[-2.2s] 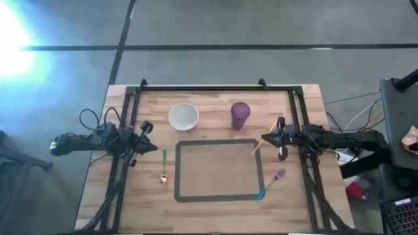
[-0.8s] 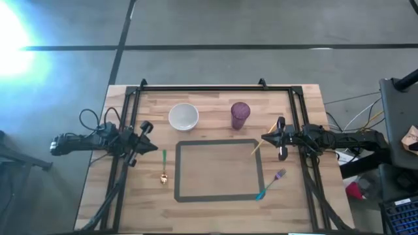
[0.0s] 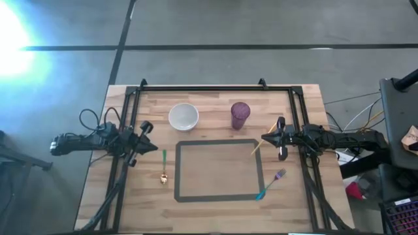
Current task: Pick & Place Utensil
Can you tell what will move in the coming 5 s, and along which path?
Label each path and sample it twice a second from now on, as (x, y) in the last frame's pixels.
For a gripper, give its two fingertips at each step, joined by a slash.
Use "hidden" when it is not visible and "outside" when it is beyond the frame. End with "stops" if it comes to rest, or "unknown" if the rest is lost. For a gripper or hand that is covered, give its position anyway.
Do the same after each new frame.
robot's left gripper: (159, 150)/(159, 150) (159, 150)/(159, 150) (159, 150)/(159, 150) (159, 150)/(159, 150) (159, 150)/(159, 150) (159, 150)/(159, 150) (159, 150)/(159, 150) (160, 148)/(160, 148) (164, 137)/(162, 142) (161, 116)/(163, 122) (162, 110)/(166, 114)

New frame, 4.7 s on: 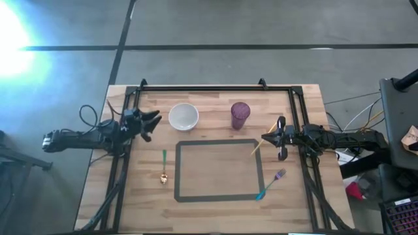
white bowl: (184, 117) (184, 117) (184, 117) (184, 117) (184, 117) (184, 117) (184, 117) (185, 119) (186, 120) (188, 122) (198, 134)
robot's left gripper: (162, 113)/(164, 118) (159, 106)/(164, 110) (162, 104)/(168, 107) (166, 106)/(172, 108) (166, 108)/(173, 109) (167, 111)/(173, 113) (169, 114)/(175, 115) (169, 115)/(175, 117) (172, 116)/(172, 116) (180, 114)/(180, 114) (193, 122)/(193, 122)

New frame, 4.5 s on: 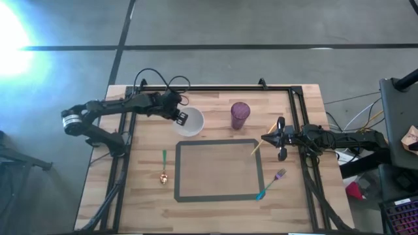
white bowl: (188, 122) (198, 134) (208, 145) (214, 155) (215, 162) (216, 169) stops
robot's left gripper: (180, 114)/(180, 114) (193, 122)/(193, 122) (203, 131)/(203, 131) (208, 142)/(208, 142) (208, 149)/(208, 149) (212, 155)/(212, 155) (213, 156)/(213, 156) (212, 156)/(212, 157) (212, 157)/(212, 157) (211, 156)/(213, 160) (209, 150)/(211, 155)

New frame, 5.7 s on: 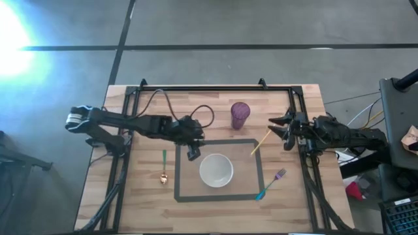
purple cup: (240, 116) (240, 116) (240, 116) (240, 116) (240, 116) (240, 116) (240, 116) (241, 117) (238, 115) (228, 112) (218, 117)
robot's left gripper: (203, 138)/(205, 143) (201, 140)/(202, 145) (201, 140)/(202, 146) (201, 140)/(202, 146) (201, 140)/(202, 146) (199, 141)/(200, 147) (199, 141)/(200, 147) (199, 138)/(200, 144) (199, 138)/(200, 144) (193, 130)/(194, 136) (192, 123)/(195, 128)
robot's right gripper: (268, 126)/(268, 120) (271, 111)/(274, 107) (271, 102)/(276, 98) (263, 101)/(267, 97) (252, 107)/(255, 103) (246, 107)/(249, 103) (245, 110)/(248, 107) (247, 109)/(247, 109) (243, 107)/(243, 107) (234, 104)/(234, 104) (224, 109)/(225, 109)

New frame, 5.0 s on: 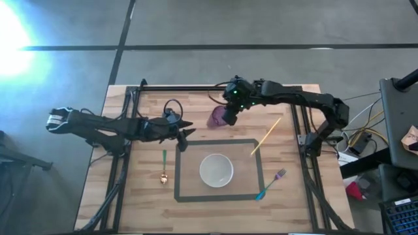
purple cup: (218, 117) (211, 121) (209, 123) stops
robot's left gripper: (192, 123)/(195, 128) (183, 126)/(186, 130) (179, 127)/(182, 132) (179, 127)/(182, 132) (179, 127)/(182, 132) (182, 126)/(185, 130) (186, 119)/(189, 123) (187, 109)/(190, 112) (187, 99)/(191, 102) (192, 100)/(196, 103) (199, 108)/(203, 111)
robot's right gripper: (224, 109)/(225, 109) (216, 112)/(216, 112) (211, 115)/(211, 115) (212, 116)/(212, 116) (213, 116)/(213, 116) (212, 116)/(214, 112) (220, 108)/(222, 103) (235, 107)/(236, 103) (244, 110)/(245, 107) (246, 113)/(247, 110) (246, 113)/(247, 111)

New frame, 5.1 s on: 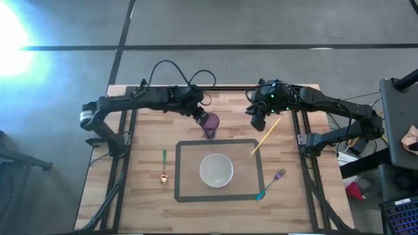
purple cup: (210, 125) (210, 125) (210, 125) (210, 125) (208, 126) (204, 126) (196, 126) (190, 137) (184, 148) (185, 150) (185, 151)
robot's left gripper: (199, 109)/(203, 112) (200, 112)/(204, 116) (201, 114)/(205, 118) (200, 116)/(203, 119) (201, 118)/(202, 118) (200, 117)/(200, 117) (188, 115)/(188, 115) (178, 126)/(178, 126) (180, 137)/(180, 137) (180, 140)/(180, 140) (180, 141)/(180, 141)
robot's right gripper: (246, 113)/(247, 111) (245, 112)/(246, 110) (245, 112)/(246, 110) (245, 113)/(246, 110) (245, 113)/(246, 111) (245, 113)/(246, 111) (247, 115)/(247, 113) (250, 117)/(251, 114) (252, 116)/(253, 114) stops

